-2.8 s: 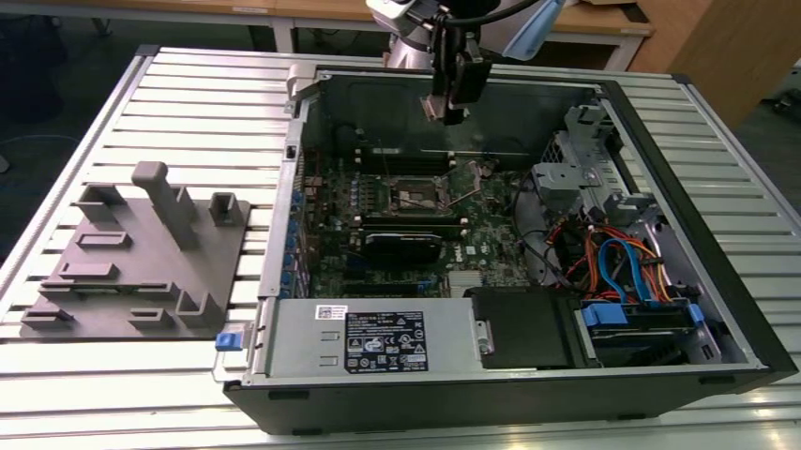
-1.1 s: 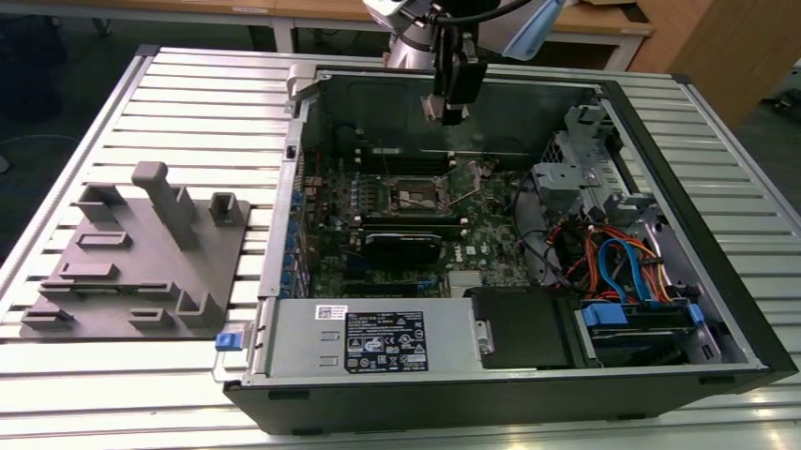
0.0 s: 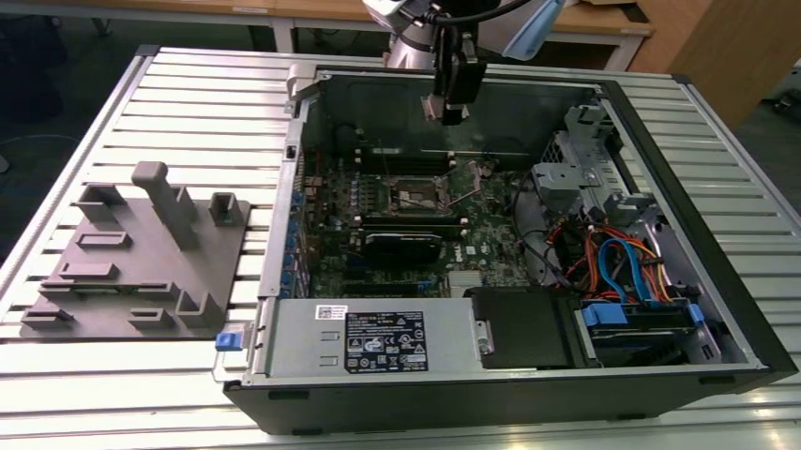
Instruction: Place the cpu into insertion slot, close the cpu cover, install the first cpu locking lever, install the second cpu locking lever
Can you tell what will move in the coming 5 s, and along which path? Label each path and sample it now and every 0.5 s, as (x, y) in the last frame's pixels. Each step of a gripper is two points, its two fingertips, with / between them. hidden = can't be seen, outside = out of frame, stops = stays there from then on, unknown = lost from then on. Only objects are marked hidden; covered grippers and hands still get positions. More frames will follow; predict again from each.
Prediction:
square silver CPU: (446, 108) (446, 108) (446, 108) (446, 109) (446, 111) (446, 112) (446, 112) (446, 113) (444, 117) (443, 122) (443, 124)
gripper: (447, 134)/(440, 111) (446, 135)/(441, 111) (445, 135)/(442, 112) (445, 136)/(442, 113) (445, 137)/(441, 114) (445, 138)/(441, 115) (445, 138)/(441, 115) (445, 139)/(441, 116) (443, 147)/(440, 124) stops

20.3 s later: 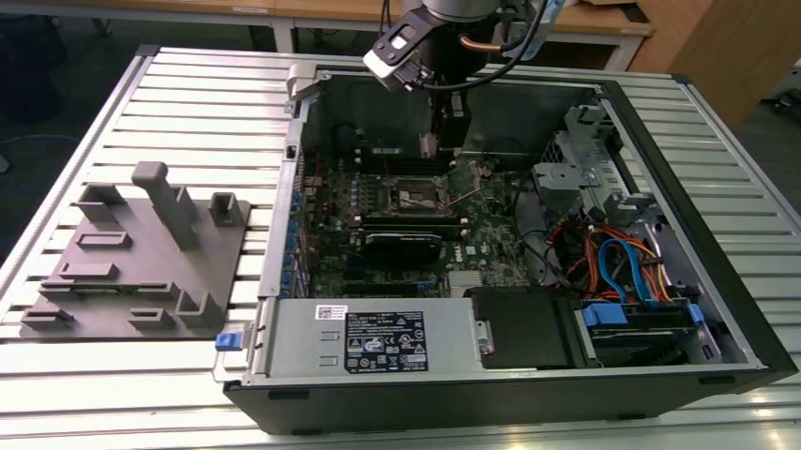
square silver CPU: (441, 146) (441, 146) (441, 147) (441, 148) (441, 148) (441, 148) (440, 151) (438, 155) (436, 160) (433, 164) (431, 169)
gripper: (441, 169)/(437, 146) (441, 169)/(437, 146) (441, 171)/(437, 148) (441, 172)/(437, 149) (441, 172)/(437, 149) (441, 172)/(437, 149) (440, 174)/(436, 151) (439, 179)/(435, 156) (435, 183)/(432, 160) (433, 187)/(429, 164) (432, 191)/(428, 168)

